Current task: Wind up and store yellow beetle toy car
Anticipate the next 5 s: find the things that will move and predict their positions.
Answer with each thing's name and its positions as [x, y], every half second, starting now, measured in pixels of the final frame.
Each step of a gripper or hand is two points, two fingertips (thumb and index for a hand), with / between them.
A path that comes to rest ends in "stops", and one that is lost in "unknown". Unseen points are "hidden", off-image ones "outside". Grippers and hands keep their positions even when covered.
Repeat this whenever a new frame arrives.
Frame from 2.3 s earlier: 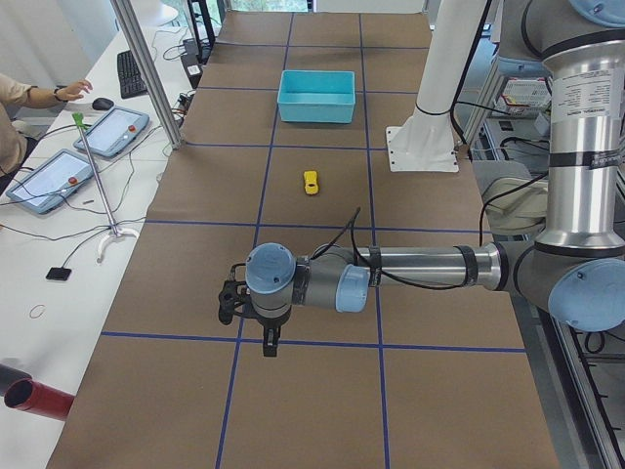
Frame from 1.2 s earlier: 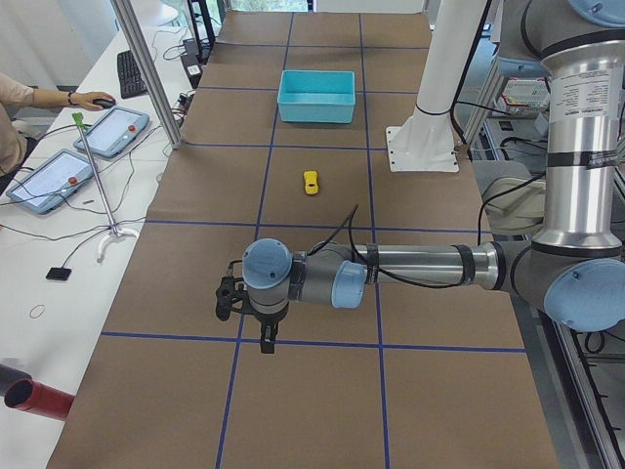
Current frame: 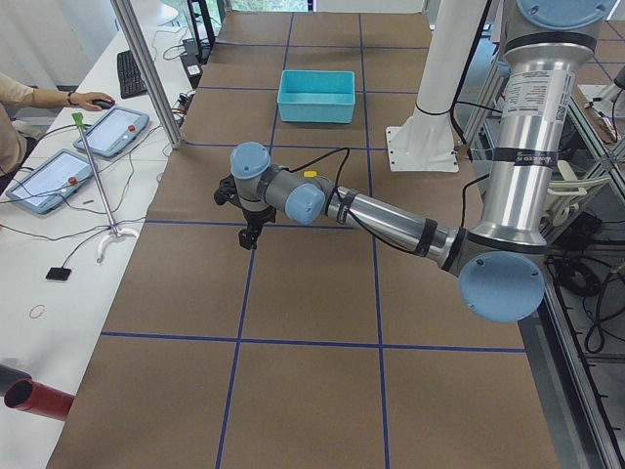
person's hand: [103, 107]/[114, 102] [103, 107]/[114, 102] [103, 107]/[114, 102] [103, 107]/[114, 102] [103, 107]/[114, 102] [102, 103]/[114, 98] [101, 98]/[114, 94] [104, 91]/[117, 87] [119, 77]/[128, 71] [129, 67]/[135, 62] [125, 71]/[132, 68]
robot's left gripper: [254, 248]/[271, 224] [267, 211]/[287, 194] [283, 182]/[304, 172] [297, 173]/[319, 168] [301, 174]/[324, 173] [296, 171]/[319, 170] [299, 174]/[321, 173] [301, 176]/[323, 175] [301, 178]/[317, 178] [303, 178]/[315, 178] [293, 178]/[306, 177]

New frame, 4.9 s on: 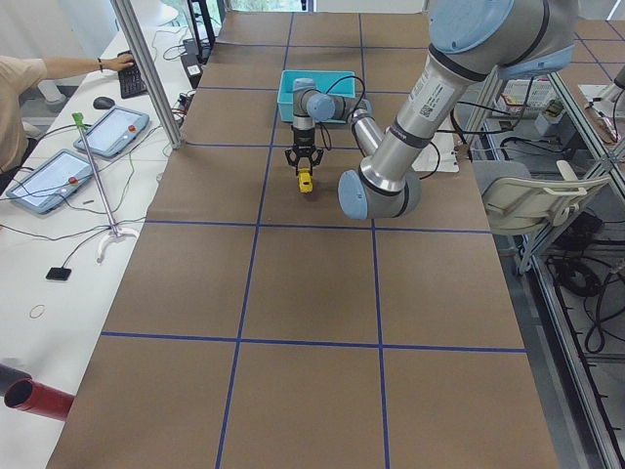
yellow beetle toy car: [305, 180] [296, 186] [288, 192] [282, 198] [281, 203] [282, 207] [284, 211] [285, 214] stops
person's hand: [128, 66]/[135, 64] [117, 82]/[127, 78] [107, 98]/[119, 92] [99, 109]/[113, 103] [99, 110]/[112, 104] outside outside outside outside outside outside
robot's left gripper: [298, 176]/[310, 176] [283, 182]/[296, 183] [277, 189]/[290, 190] [276, 190]/[290, 192] [276, 195]/[289, 197] [278, 198]/[291, 200] [280, 204]/[293, 206] [281, 207]/[294, 209] stops

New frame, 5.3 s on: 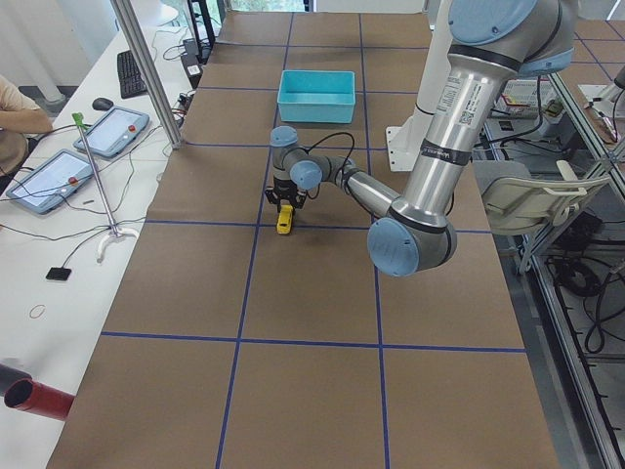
yellow beetle toy car: [285, 219] [285, 225] [285, 230] [284, 237] [284, 243] [284, 250] [284, 255] [282, 261] [281, 266] [281, 271] [281, 274]
robot's left gripper: [281, 212]/[293, 215] [281, 217]/[294, 219] [280, 223]/[293, 225] [280, 229]/[293, 232] [280, 234]/[294, 237] [280, 241]/[293, 244] [280, 247]/[293, 250] [277, 254]/[291, 257] [278, 258]/[292, 262] [278, 262]/[292, 266] [278, 265]/[292, 269]

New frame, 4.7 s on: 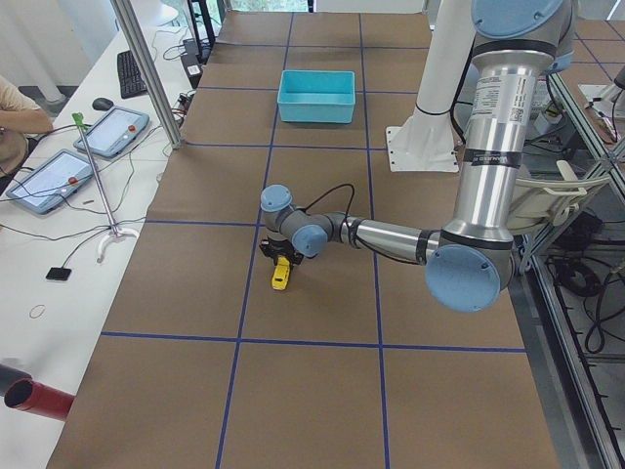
yellow beetle toy car: [281, 273] [281, 275] [290, 246] [312, 175] [324, 144] [329, 134] stops
robot's left gripper: [278, 264]/[292, 268] [278, 266]/[292, 270] [272, 265]/[295, 271] [269, 266]/[295, 272] [263, 272]/[290, 271] [255, 285]/[276, 266] [245, 299]/[254, 271] [248, 319]/[255, 287] [272, 350]/[277, 314] [280, 348]/[282, 312] [282, 350]/[283, 314]
robot's right gripper: [314, 17]/[314, 9] [314, 17]/[314, 9] [314, 17]/[314, 9] [314, 17]/[314, 9] [314, 17]/[314, 9] [314, 17]/[314, 9] [314, 17]/[314, 9] [312, 18]/[312, 9] [309, 18]/[306, 9] [302, 35]/[291, 28] [316, 70]/[299, 64]

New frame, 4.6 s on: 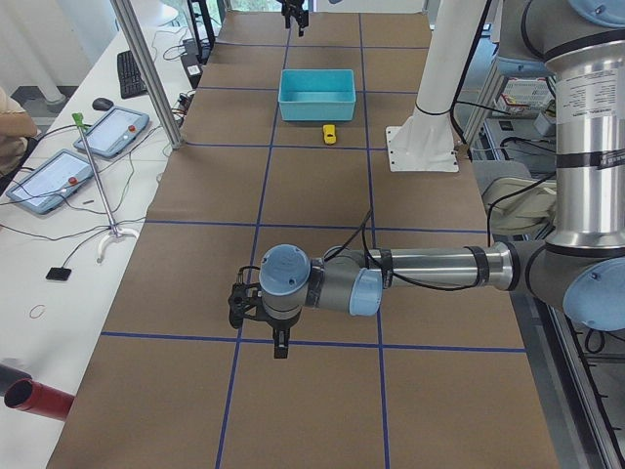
yellow beetle toy car: [329, 134] [329, 134] [329, 134] [329, 134] [329, 134] [329, 134] [328, 134] [327, 134] [324, 130] [317, 92] [313, 65]
robot's right gripper: [303, 42]/[291, 35] [321, 76]/[303, 70] [345, 101]/[324, 99] [353, 115]/[332, 115] [346, 126]/[325, 126] [341, 131]/[320, 130] [339, 134]/[318, 133] [336, 137]/[322, 137] [334, 138]/[323, 138] [323, 101]/[311, 100] [324, 58]/[313, 58]

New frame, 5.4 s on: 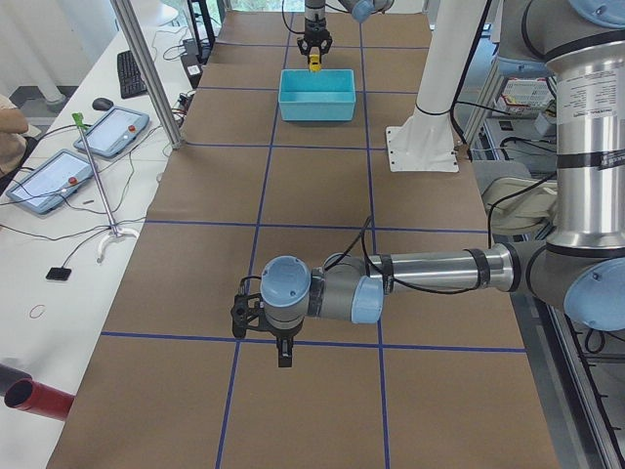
yellow beetle toy car: [314, 63] [311, 78] [307, 94] stops
robot's right gripper: [321, 67]/[311, 68] [314, 90]/[305, 90] [314, 101]/[305, 102] [317, 99]/[302, 101] [311, 73]/[291, 71] [289, 27]/[276, 20] [291, 9]/[287, 1] [301, 14]/[300, 6] stops

